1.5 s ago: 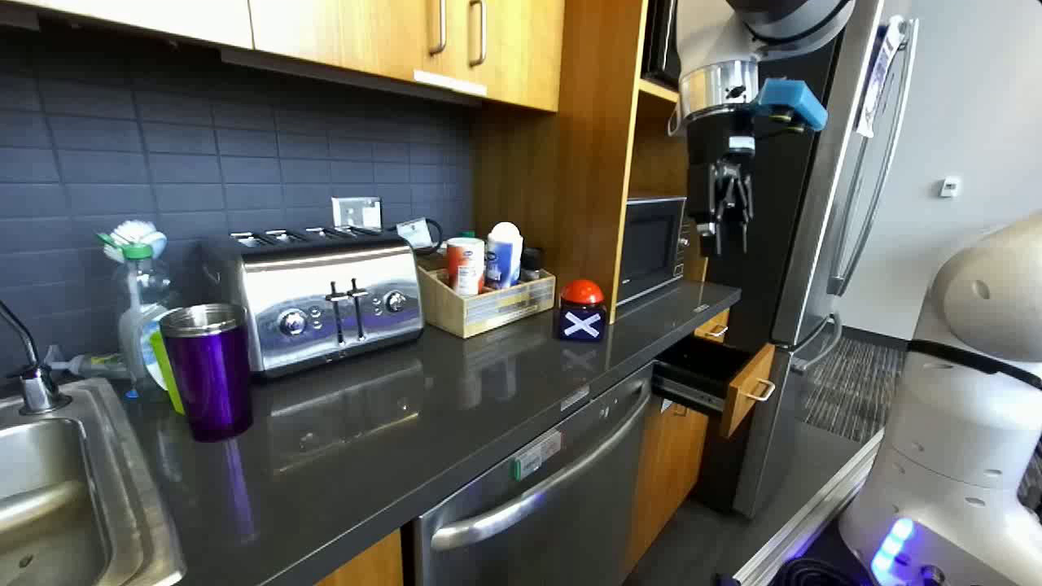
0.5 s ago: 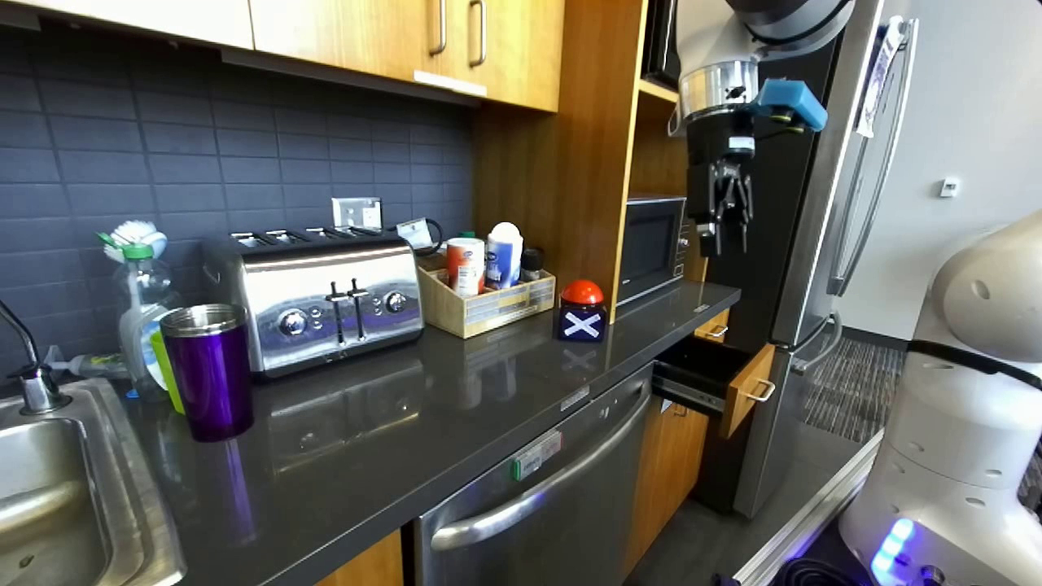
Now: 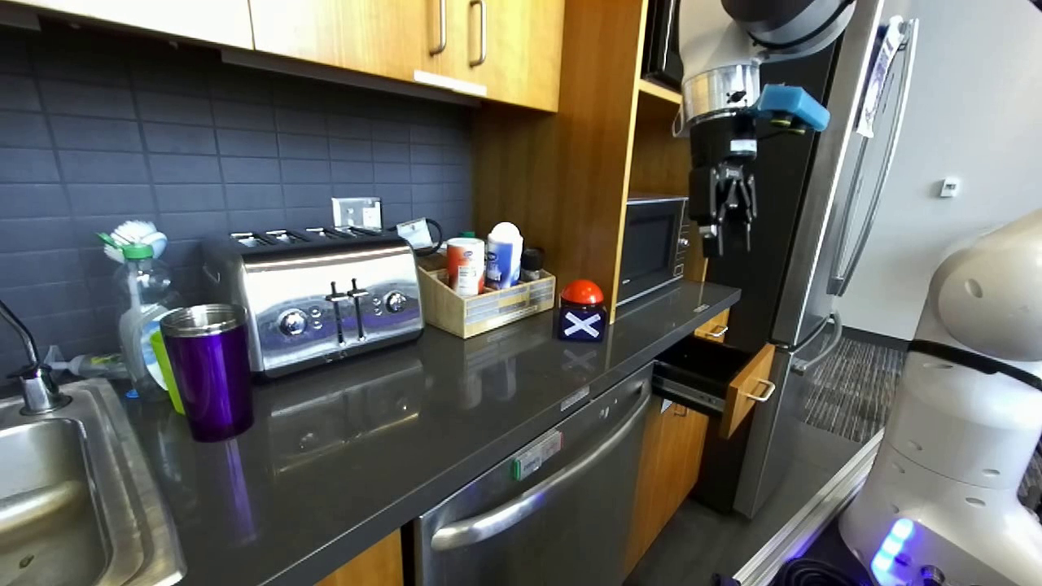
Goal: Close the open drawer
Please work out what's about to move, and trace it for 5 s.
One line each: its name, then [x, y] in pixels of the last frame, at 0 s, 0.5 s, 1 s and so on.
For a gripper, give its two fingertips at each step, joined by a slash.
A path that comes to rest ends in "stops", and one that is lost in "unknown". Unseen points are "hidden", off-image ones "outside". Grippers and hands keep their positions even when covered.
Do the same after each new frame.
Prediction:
gripper: [737, 253]/[712, 257] [768, 247]/[740, 255] [817, 242]/[782, 246] [844, 221]/[804, 217] [816, 212]/[777, 208] [792, 216]/[751, 212] [792, 216]/[751, 213] [768, 214]/[726, 211] [771, 212]/[729, 212] [786, 229]/[743, 229] [783, 255]/[740, 252]

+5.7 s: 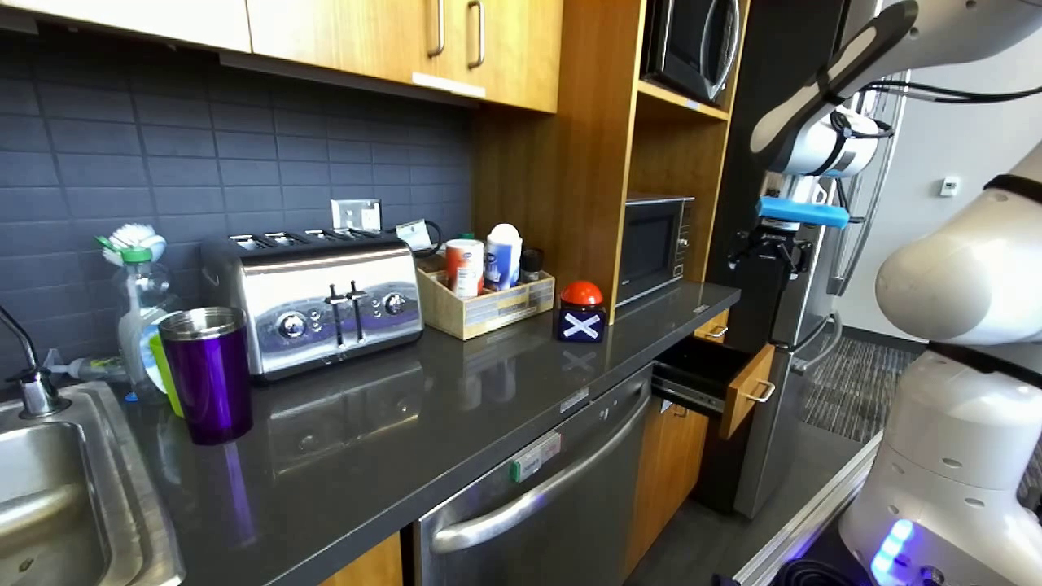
wooden drawer with metal handle: [715, 379] [715, 379] [715, 379] [715, 379] [715, 379] [715, 379] [715, 379] [715, 379] [715, 379] [708, 378] [695, 373]
gripper: [780, 290]/[735, 282] [786, 301]/[741, 291] [795, 309]/[749, 298] [809, 313]/[763, 301] [813, 330]/[766, 320] [814, 346]/[767, 337] [817, 356]/[771, 348] [823, 369]/[777, 362] [819, 380]/[772, 372] [798, 383]/[754, 373] [770, 381]/[729, 368]

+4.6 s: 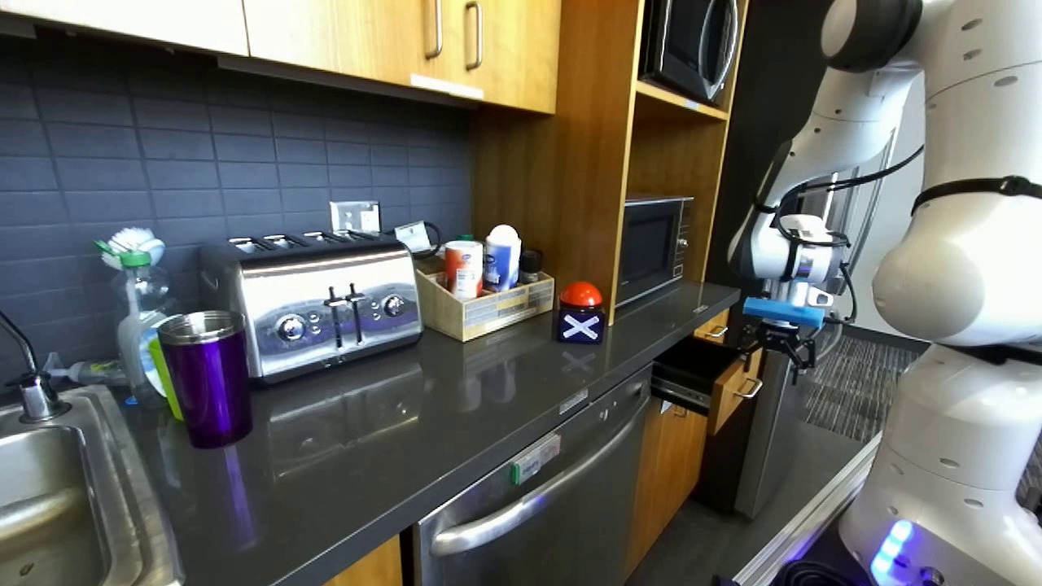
wooden drawer with metal handle: [707, 378] [692, 372] [678, 367] [671, 363] stops
gripper: [793, 383]/[749, 372] [764, 381]/[723, 367] [727, 379]/[690, 362] [716, 378]/[681, 357] [724, 377]/[690, 356] [734, 379]/[700, 358] [736, 390]/[701, 370] [735, 396]/[701, 377] [726, 396]/[692, 377] [714, 394]/[681, 374] [715, 396]/[682, 375]

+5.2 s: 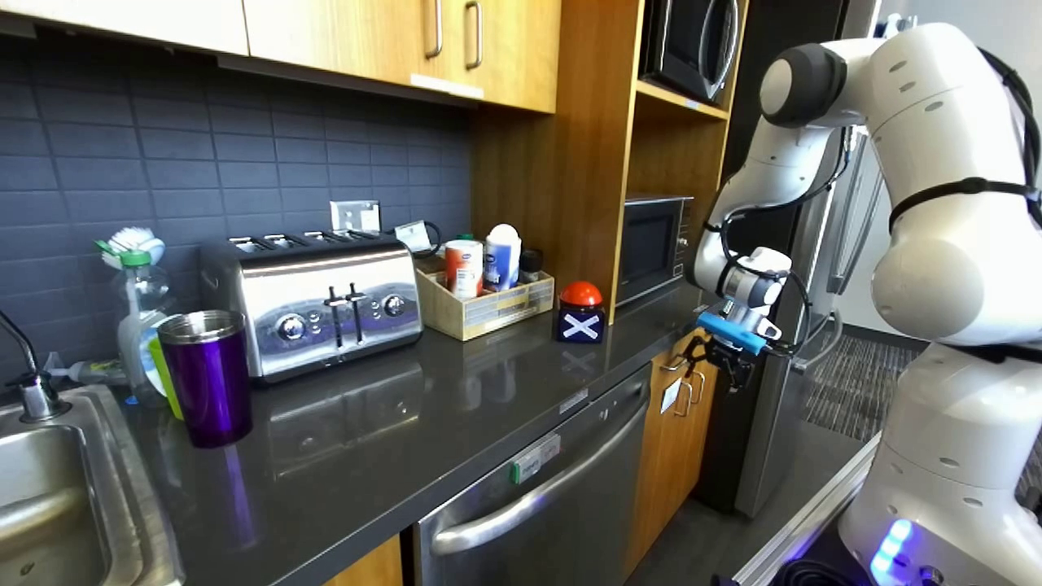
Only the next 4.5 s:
gripper: [722, 398]/[688, 378] [747, 389]/[708, 371] [752, 363]/[709, 350] [736, 319]/[692, 314] [708, 289]/[669, 290] [676, 277]/[647, 281] [650, 270]/[626, 278] stops

